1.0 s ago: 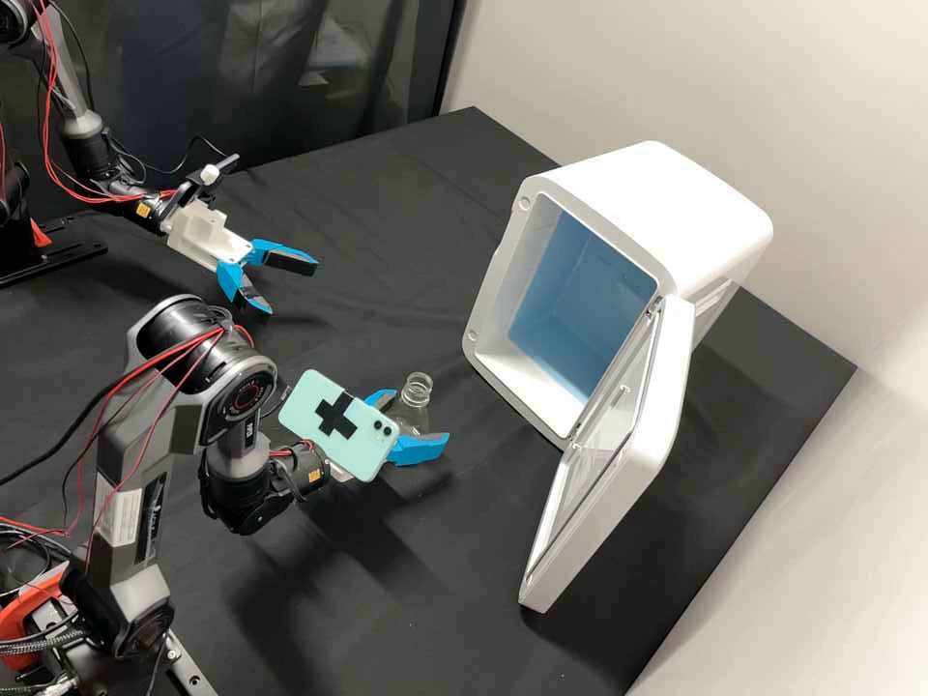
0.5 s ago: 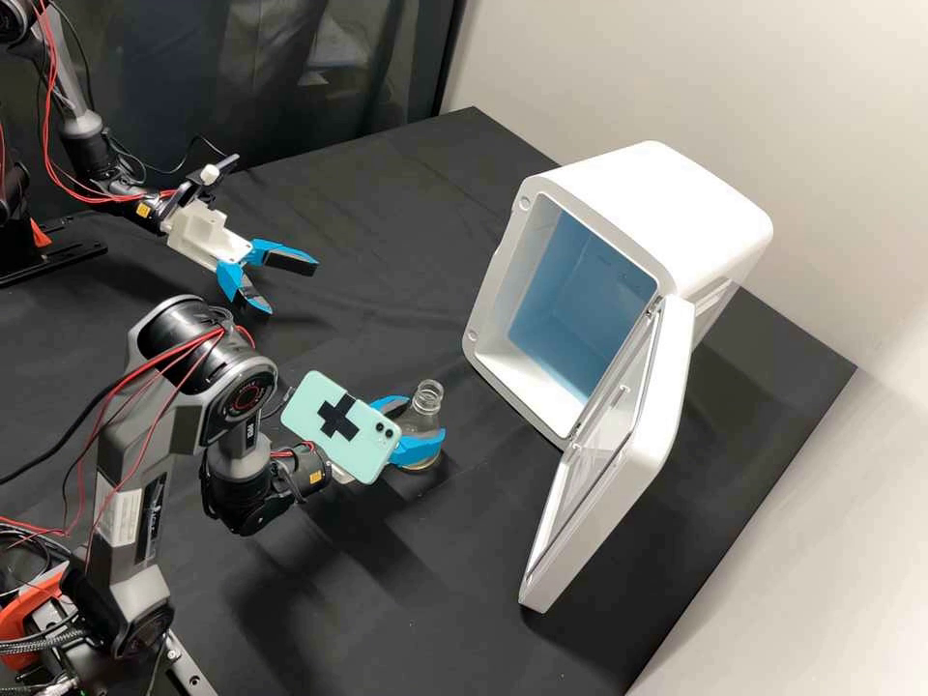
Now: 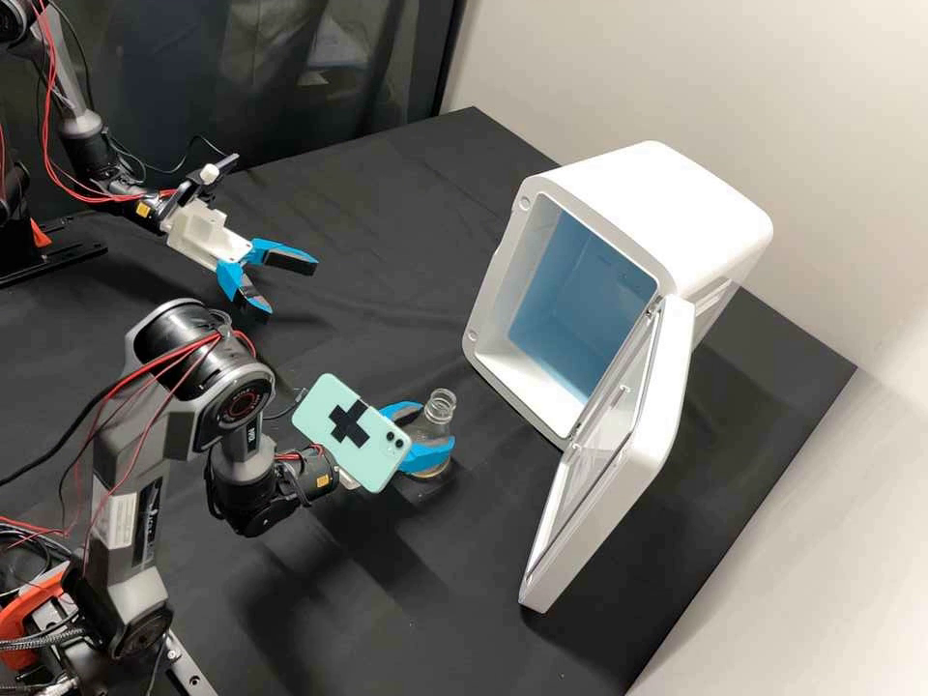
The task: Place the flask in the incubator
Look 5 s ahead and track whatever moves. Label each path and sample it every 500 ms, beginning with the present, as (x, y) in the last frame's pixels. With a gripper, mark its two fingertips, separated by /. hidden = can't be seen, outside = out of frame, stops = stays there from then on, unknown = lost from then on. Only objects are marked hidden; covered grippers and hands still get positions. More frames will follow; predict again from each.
clear glass flask: (429, 438) (454, 432) (477, 411) (512, 383) (547, 355) (570, 340) (574, 330) (557, 335) (539, 342) (541, 345) (545, 348)
right gripper: (426, 407)/(455, 439) (455, 397)/(482, 434) (480, 375)/(506, 413) (513, 351)/(538, 388) (546, 327)/(569, 363) (569, 310)/(594, 342) (573, 302)/(599, 330) (555, 308)/(580, 334) (537, 314)/(561, 339) (539, 318)/(562, 342) (544, 320)/(567, 344)

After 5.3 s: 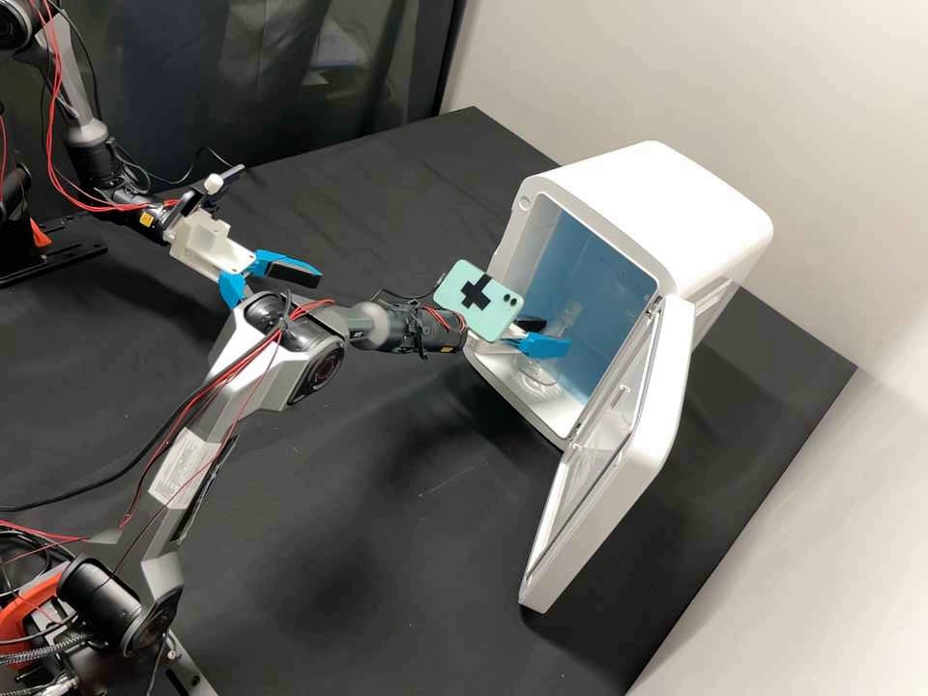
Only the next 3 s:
right gripper: (547, 322)/(570, 345) (547, 331)/(573, 355) (542, 348)/(571, 375) (535, 354)/(574, 391) (536, 344)/(594, 392) (545, 337)/(602, 385) (551, 332)/(608, 380)

